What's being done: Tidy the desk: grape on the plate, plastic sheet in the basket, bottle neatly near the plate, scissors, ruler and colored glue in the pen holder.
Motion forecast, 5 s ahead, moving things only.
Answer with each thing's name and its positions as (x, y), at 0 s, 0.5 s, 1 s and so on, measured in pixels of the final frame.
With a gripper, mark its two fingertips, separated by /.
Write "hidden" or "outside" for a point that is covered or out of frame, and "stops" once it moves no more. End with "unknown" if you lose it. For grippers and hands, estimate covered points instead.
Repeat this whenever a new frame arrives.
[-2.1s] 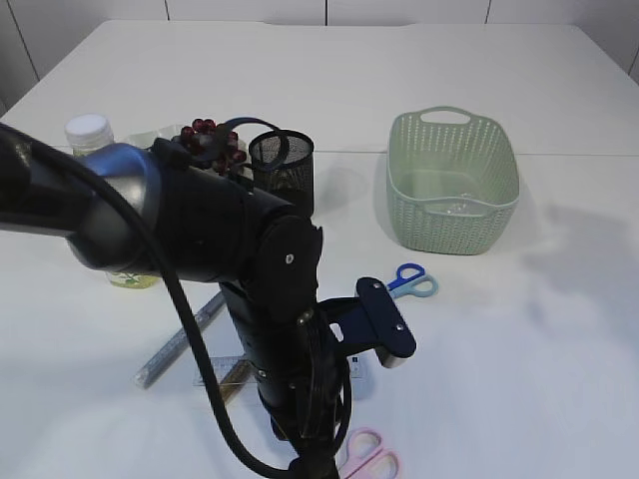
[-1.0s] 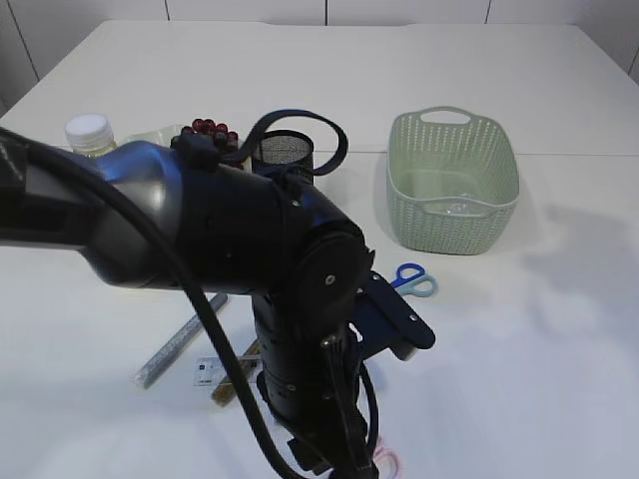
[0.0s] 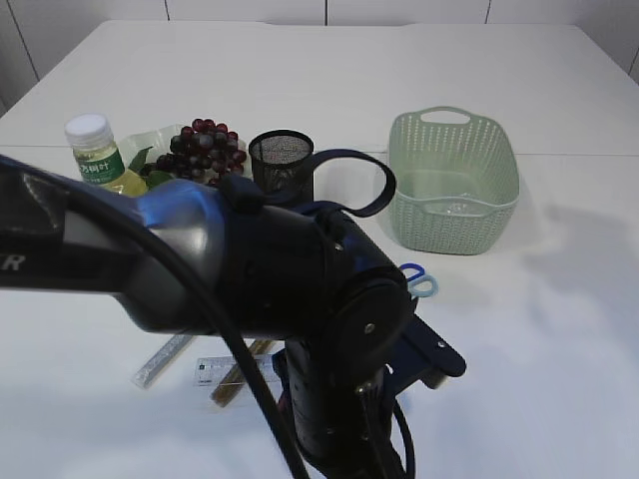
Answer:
pink scissors: hidden hidden (347, 476) (347, 476) (347, 476) (348, 476) (348, 477) (349, 477) (349, 477) (348, 474) (350, 459)
robot's left gripper: (327, 460)/outside (333, 461)/outside (329, 471)/outside (326, 477)/outside outside outside outside outside (332, 470)/outside (332, 464)/outside (338, 457)/(350, 472)

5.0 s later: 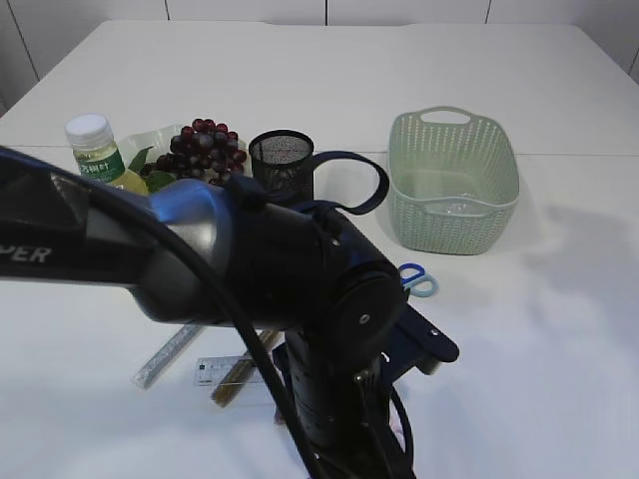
pink scissors: (349, 462) (353, 430) (355, 393) (352, 319) (347, 242) (331, 179) (311, 119) (293, 64) (295, 49) (284, 60) (283, 74)
robot's left gripper: (336, 460)/(348, 474) (346, 425)/(358, 438) (349, 400)/(362, 412) (337, 317)/(350, 325) (333, 239)/(346, 245) (316, 188)/(329, 193) (321, 129)/(333, 134) (285, 67)/(298, 70) (290, 53)/(302, 55) (284, 66)/(295, 68) (285, 84)/(296, 86)

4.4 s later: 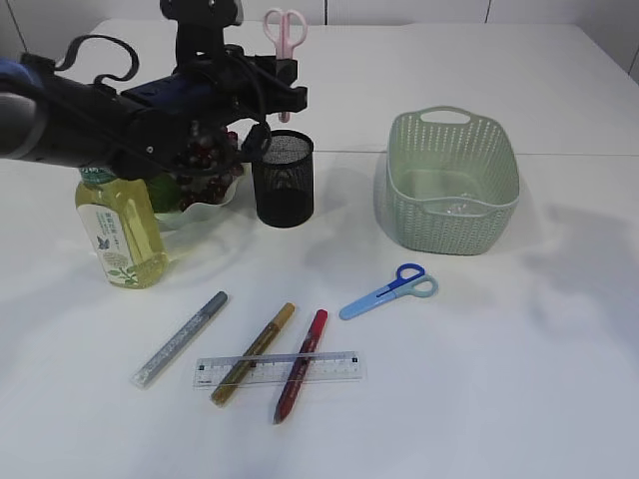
pink scissors: (285, 58) (283, 72) (282, 86) (281, 95) (281, 100) (281, 108) (282, 136) (283, 181) (283, 181) hidden hidden
robot's left gripper: (283, 66)/(294, 68) (285, 81)/(296, 83) (280, 91)/(291, 93) (279, 97)/(290, 98) (277, 106)/(289, 107) (276, 106)/(289, 108) (275, 107)/(290, 109) (273, 110)/(289, 113) (267, 99)/(285, 103) (295, 150)/(313, 159) (301, 248)/(319, 258)

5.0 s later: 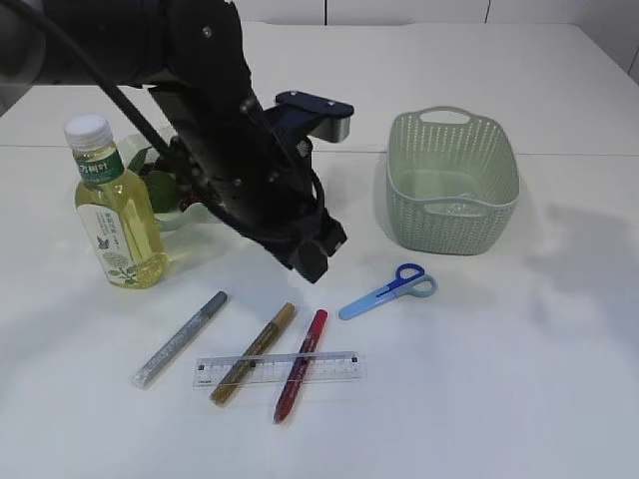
robot's left gripper: (299, 258)/(317, 268) (294, 247)/(308, 261) (351, 262)/(364, 278) (352, 288)/(363, 305) (359, 279)/(370, 295) (354, 288)/(365, 304) (360, 283)/(372, 299) (358, 295)/(369, 310) (356, 295)/(367, 311) (356, 299)/(365, 312) (358, 303)/(363, 309)

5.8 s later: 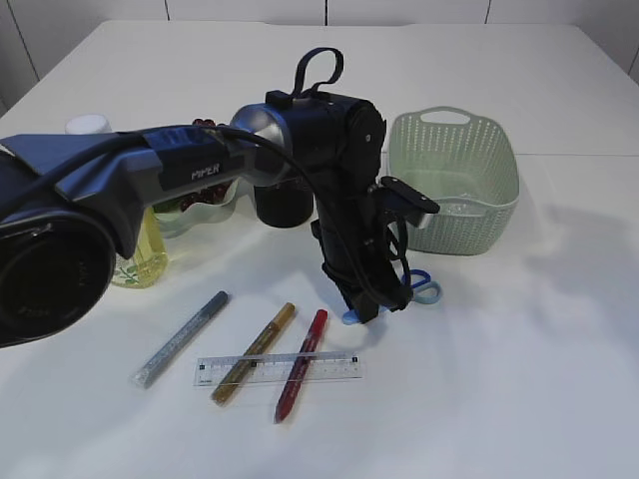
blue scissors: (396, 298) (406, 319) (412, 333) stops
robot's left gripper: (358, 310)/(364, 316) (364, 309)/(368, 313) (358, 306)/(360, 308) (376, 259)/(394, 275) (365, 275)/(382, 299) (370, 263)/(382, 291) (361, 262)/(368, 292) (382, 258)/(384, 289) (384, 292)/(385, 321) (372, 290)/(372, 318) (369, 291)/(369, 317)

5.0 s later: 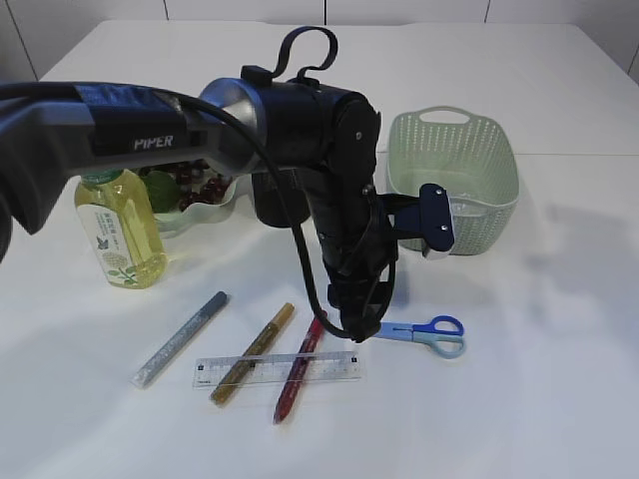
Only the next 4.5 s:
robot's left gripper: (369, 291)/(369, 317) (372, 300)/(371, 327) (370, 316)/(369, 341) (371, 316)/(371, 340) (369, 319)/(368, 343) (369, 319)/(368, 343) (370, 319)/(369, 344) (370, 320)/(369, 344) (378, 324)/(378, 348) (374, 327)/(374, 343)

